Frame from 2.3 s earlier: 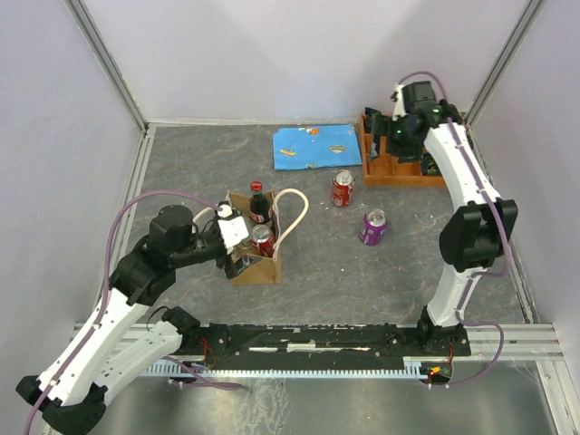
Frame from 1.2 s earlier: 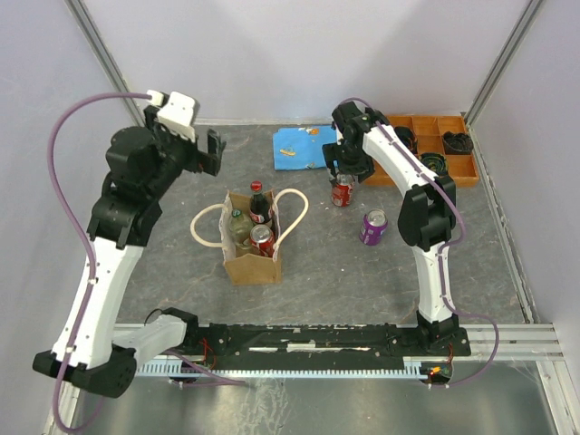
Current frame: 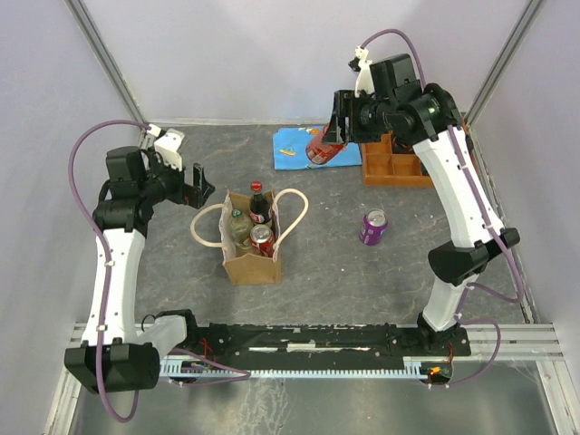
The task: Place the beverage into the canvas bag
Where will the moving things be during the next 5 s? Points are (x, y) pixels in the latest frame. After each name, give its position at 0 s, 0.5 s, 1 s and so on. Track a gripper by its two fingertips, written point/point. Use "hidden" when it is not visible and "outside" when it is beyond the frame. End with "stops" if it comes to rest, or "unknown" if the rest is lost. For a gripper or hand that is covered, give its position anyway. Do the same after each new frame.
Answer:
red soda can: (324, 146) (277, 188) (250, 225) (240, 240) (238, 247) (238, 251) stops
robot's left gripper: (186, 176)/(214, 187) (182, 181)/(209, 180) (174, 179)/(200, 171) (175, 183)/(200, 175) (177, 184)/(202, 176) (178, 185)/(202, 177) (180, 185)/(204, 177) (182, 185)/(205, 177) (183, 186)/(206, 178) (185, 186)/(208, 178) (189, 188)/(211, 182)
robot's right gripper: (324, 140)/(344, 139) (268, 192)/(287, 181) (246, 223)/(263, 208) (230, 239)/(244, 222) (228, 242)/(240, 225) (231, 253)/(242, 236) (227, 250)/(239, 233) (232, 252)/(244, 235) (235, 254)/(246, 237) (233, 253)/(247, 232) (234, 239)/(250, 217)

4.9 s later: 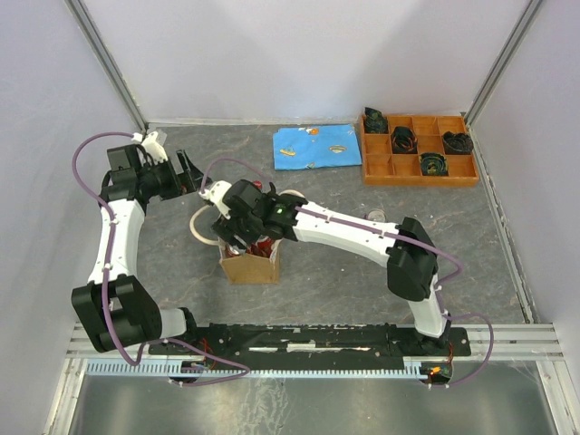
purple soda can: (373, 227) (373, 227) (373, 227) (373, 227) (373, 227) (374, 228) (374, 223) (371, 202) (354, 185) (313, 189) (270, 216)
robot's left gripper: (188, 187)/(210, 181) (182, 147)/(206, 159) (236, 219)/(239, 251) (226, 227)/(230, 260) (225, 227)/(229, 260) (227, 227)/(229, 261) (233, 251)/(229, 284) (235, 257)/(228, 290) (236, 265)/(225, 298) (239, 268)/(226, 301) (239, 270)/(226, 303)
robot's right gripper: (234, 243)/(249, 221) (263, 185)/(288, 170) (362, 174)/(393, 175) (357, 212)/(386, 213) (362, 219)/(390, 219) (367, 224)/(388, 224) (368, 224)/(390, 225) (365, 190)/(388, 192) (348, 174)/(371, 176) (301, 182)/(322, 179) (264, 213)/(284, 204)

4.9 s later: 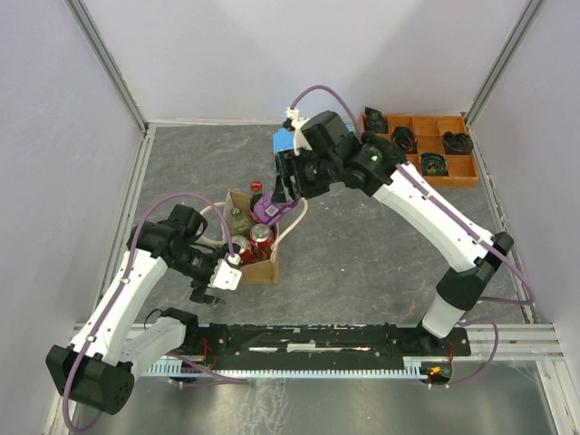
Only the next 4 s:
purple soda can: (275, 206) (259, 240) (260, 246) (262, 248) (263, 250) (262, 253) (260, 256) stops
robot's left gripper: (240, 269)/(226, 302) (239, 271)/(226, 304) (240, 269)/(227, 303) (239, 240)/(236, 277) (206, 193)/(231, 223) (155, 174)/(195, 177) (153, 173)/(191, 169) (157, 173)/(194, 169) (162, 171)/(199, 169)
robot's right gripper: (274, 200)/(294, 193) (252, 232)/(271, 220) (252, 245)/(270, 231) (256, 250)/(273, 236) (255, 252)/(272, 239) (254, 255)/(271, 242) (253, 260)/(270, 246) (253, 261)/(269, 246) (248, 257)/(271, 236)

